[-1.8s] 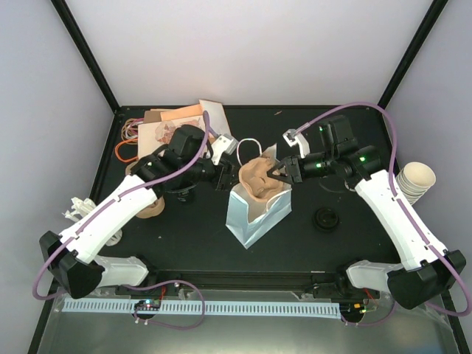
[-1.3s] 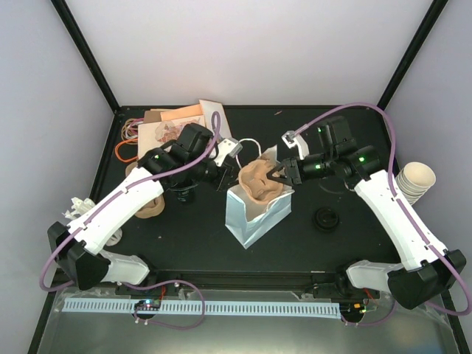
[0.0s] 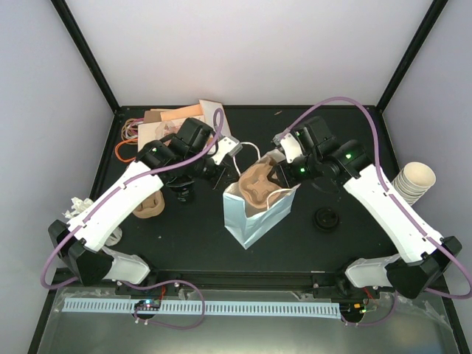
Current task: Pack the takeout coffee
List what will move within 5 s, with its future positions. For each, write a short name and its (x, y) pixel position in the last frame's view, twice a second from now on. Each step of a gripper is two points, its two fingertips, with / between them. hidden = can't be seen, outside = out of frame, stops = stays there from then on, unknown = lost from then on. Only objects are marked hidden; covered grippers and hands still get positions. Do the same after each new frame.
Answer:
brown pulp cup carrier: (260, 185) (260, 186) (258, 188) (257, 191) (257, 192) (256, 192) (256, 192) (255, 193) stops
left gripper: (237, 178)/(233, 184) (236, 182)/(233, 187) (234, 183)/(231, 188) (235, 180)/(232, 186) (235, 175)/(232, 182) (236, 170)/(233, 178) (237, 164)/(234, 173) (235, 158)/(230, 167) (237, 167)/(233, 176) (244, 173)/(249, 189) (264, 187)/(271, 200)
right gripper: (268, 176)/(268, 179) (267, 176)/(268, 180) (266, 178)/(266, 181) (264, 179)/(265, 183) (264, 180)/(265, 184) (264, 181)/(265, 185) (263, 181)/(265, 185) (262, 182)/(264, 186) (260, 184)/(262, 188) stops

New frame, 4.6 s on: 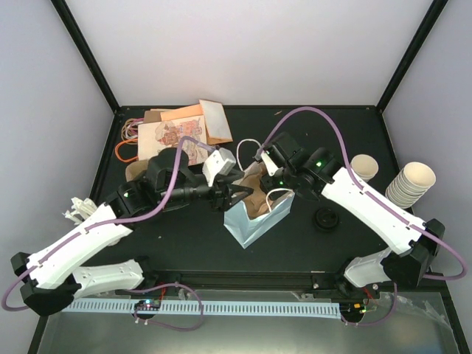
light blue paper bag: (257, 203) (257, 203) (257, 203) (257, 202) (262, 204) (263, 205) stops
left gripper: (246, 173)/(254, 191) (269, 190)/(275, 203) (279, 187)/(281, 196) (282, 197)/(282, 200) (288, 203)/(289, 206) (294, 209)/(295, 213) (300, 215)/(300, 219) (301, 217)/(301, 221) (303, 219)/(303, 223) (304, 217)/(303, 221) (305, 225)/(304, 229)
right gripper: (260, 185)/(261, 189) (260, 185)/(261, 189) (260, 186)/(262, 190) (261, 186)/(263, 190) (262, 187)/(263, 190) (263, 188)/(264, 191) (263, 189)/(265, 193) (264, 193)/(265, 196) (263, 199)/(265, 203) (263, 205)/(265, 209) (263, 211)/(266, 214)

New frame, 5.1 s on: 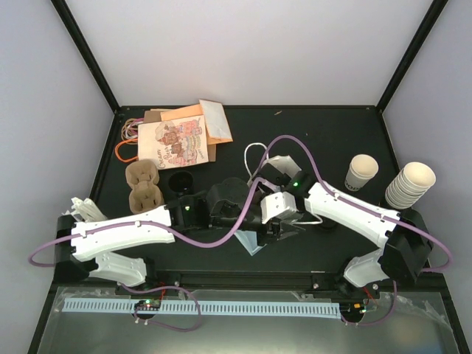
left gripper: (305, 228)/(304, 232) (276, 196)/(273, 202) (256, 176)/(253, 183) (252, 162)/(250, 169) (249, 153)/(248, 158) (245, 149)/(243, 155) (242, 149)/(240, 154) (238, 149)/(237, 154) (235, 150)/(234, 153) stops

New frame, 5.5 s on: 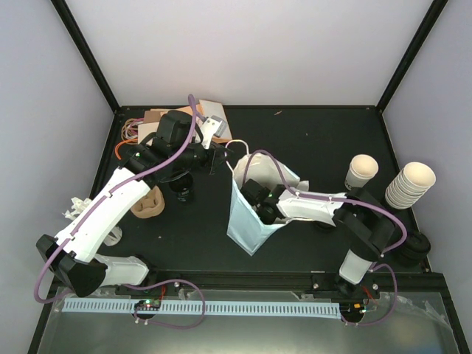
light blue paper bag: (263, 202) (268, 201) (273, 199) (272, 200) (271, 201) (271, 201) (270, 205) (263, 209) (259, 208) (258, 205) (250, 200)
brown pulp cup carrier: hidden hidden hidden hidden hidden hidden hidden (264, 215) (265, 213) (264, 211) (254, 206)
right gripper: (256, 218)/(259, 221) (261, 218)/(264, 221) (265, 216)/(268, 219) (264, 216)/(268, 219) (264, 215)/(268, 219) (263, 215)/(268, 219) (258, 209)/(265, 217) (250, 198)/(259, 212) (249, 186)/(259, 205) (249, 175)/(258, 196) (250, 156)/(258, 182)

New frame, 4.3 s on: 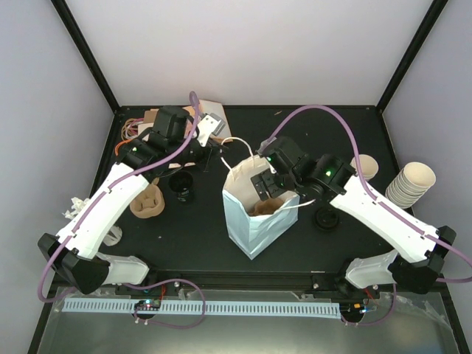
light blue paper bag: (260, 206) (257, 204) (243, 197) (244, 191) (237, 183) (239, 189) (244, 204) (242, 217) (240, 224) (242, 219) (246, 193)
brown pulp cup carrier: (266, 212) (261, 209) (246, 203) (243, 197) (234, 183) (234, 186) (240, 198) (241, 207) hidden hidden (244, 198)
left gripper: (229, 148)/(227, 151) (235, 151)/(233, 154) (235, 152)/(234, 155) (235, 143)/(233, 147) (234, 143)/(232, 147) (237, 156)/(235, 160) (237, 170)/(236, 173) (235, 185)/(234, 189) (235, 200)/(234, 204) (242, 191)/(241, 195) (252, 143)/(251, 147)
right gripper: (252, 179)/(263, 200) (245, 169)/(254, 191) (255, 141)/(261, 171) (265, 138)/(271, 169) (260, 174)/(265, 194) (264, 190)/(270, 205) (271, 196)/(280, 214) (273, 202)/(286, 223) (271, 214)/(289, 233) (273, 208)/(290, 229) (283, 174)/(292, 197)

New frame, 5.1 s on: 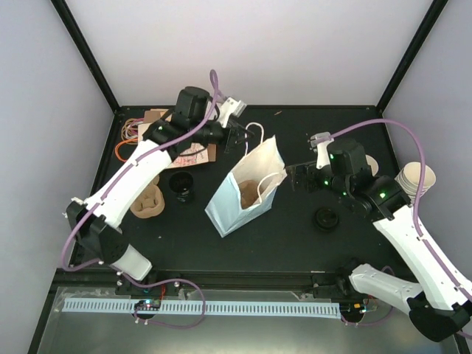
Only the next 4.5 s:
light blue paper bag: (246, 188) (258, 147) (247, 142) (244, 141) (236, 139) (233, 138) (232, 138) (232, 138) (231, 138) (236, 141)
brown pulp cup carrier: (244, 198) (254, 155) (239, 151) (237, 150) (234, 150) (233, 150) (233, 150) (233, 150) (232, 150) (238, 155)
left gripper: (254, 133)/(253, 137) (248, 110)/(247, 113) (246, 107)/(245, 111) (232, 108)/(231, 111) (221, 105)/(220, 109) (212, 96)/(211, 100) (206, 98)/(204, 103) (201, 110)/(200, 114) (199, 117)/(199, 121) (199, 121)/(198, 125)
right gripper: (285, 167)/(293, 190) (286, 164)/(292, 185) (287, 164)/(293, 185) (286, 157)/(292, 177) (279, 143)/(284, 163) (269, 137)/(275, 156) (253, 130)/(261, 145) (237, 115)/(248, 129) (234, 103)/(241, 112) (247, 104)/(249, 109)

